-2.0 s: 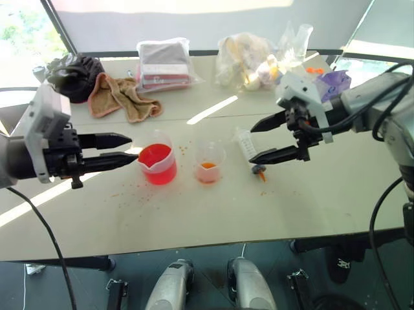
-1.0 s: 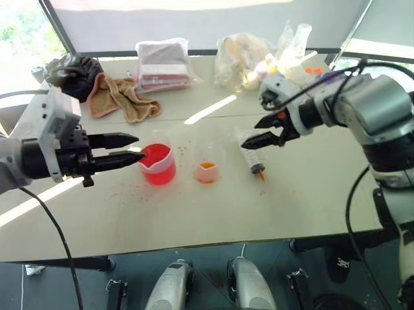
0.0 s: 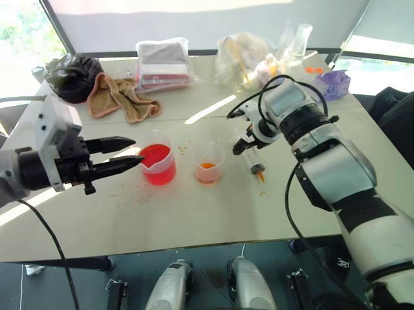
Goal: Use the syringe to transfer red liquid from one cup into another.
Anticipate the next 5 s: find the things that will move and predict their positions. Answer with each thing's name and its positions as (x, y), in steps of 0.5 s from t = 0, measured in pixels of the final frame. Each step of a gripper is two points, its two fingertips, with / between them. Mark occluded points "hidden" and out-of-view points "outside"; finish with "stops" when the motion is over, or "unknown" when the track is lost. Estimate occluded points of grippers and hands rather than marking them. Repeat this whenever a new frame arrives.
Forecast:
clear syringe with orange tip: (250, 152) (246, 150) (206, 132) (167, 113) (136, 112) (138, 121) (140, 130) (140, 133) (142, 135) (145, 131) (144, 129)
left gripper: (136, 141)/(145, 158) (135, 138)/(144, 154) (117, 124)/(129, 140) (100, 111)/(114, 127) (89, 105)/(103, 121) (112, 123)/(125, 136) (113, 110)/(126, 123) (123, 109)/(138, 120) (132, 112)/(138, 114) (137, 105)/(143, 107) (138, 100)/(144, 102)
right gripper: (250, 135)/(234, 154) (246, 140)/(236, 152) (208, 123)/(195, 135) (170, 106)/(155, 118) (141, 107)/(125, 119) (144, 116)/(129, 129) (145, 123)/(131, 137) (144, 127)/(130, 141) (148, 130)/(134, 144) (151, 126)/(136, 139) (151, 125)/(136, 138)

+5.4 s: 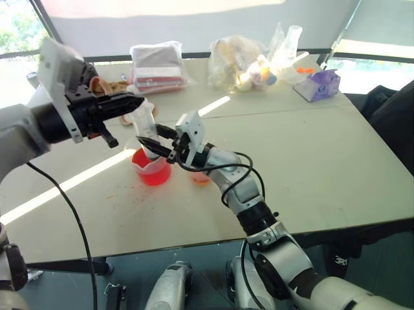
clear syringe with orange tip: (144, 127) (143, 124) (143, 124) (138, 122) (138, 104) (157, 73) (195, 79) (198, 90) (197, 91) (197, 94) (196, 97)
left gripper: (138, 96)/(145, 99) (137, 92)/(143, 95) (136, 92)/(142, 94) (122, 90)/(141, 101) (83, 109)/(104, 120) (78, 115)/(96, 125) (129, 75)/(143, 87) (163, 60)/(175, 72) (173, 57)/(185, 71) (177, 52)/(188, 68) (168, 51)/(179, 64)
right gripper: (151, 125)/(136, 136) (150, 125)/(136, 137) (150, 125)/(136, 138) (145, 123)/(131, 137) (146, 107)/(130, 120) (165, 77)/(146, 89) (203, 83)/(185, 94) (205, 94)/(187, 104) (203, 95)/(185, 106) (202, 98)/(184, 108) (202, 101)/(184, 111)

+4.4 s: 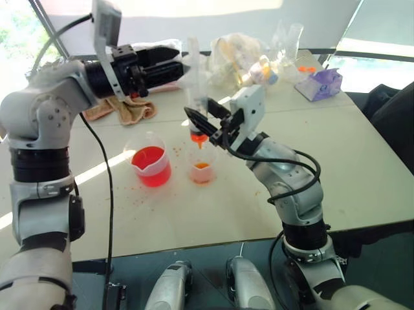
clear syringe with orange tip: (197, 93) (196, 97) (195, 98) (195, 99) (197, 104) (198, 109) (198, 109) (204, 97) (209, 85) (231, 93) (250, 143)
left gripper: (179, 52)/(190, 68) (169, 54)/(180, 68) (164, 39)/(175, 51) (178, 47)/(188, 59) (188, 56)/(194, 65) (191, 67)/(196, 71) (189, 74)/(193, 79) (173, 75)/(179, 81) (157, 75)/(164, 83) (154, 120)/(161, 133) (158, 152)/(164, 169)
right gripper: (202, 98)/(184, 107) (202, 101)/(184, 110) (201, 102)/(183, 112) (202, 103)/(184, 113) (203, 105)/(185, 115) (203, 107)/(186, 117) (204, 107)/(185, 117) (210, 96)/(190, 105) (216, 85)/(194, 94) (237, 88)/(219, 97) (251, 132)/(237, 144)

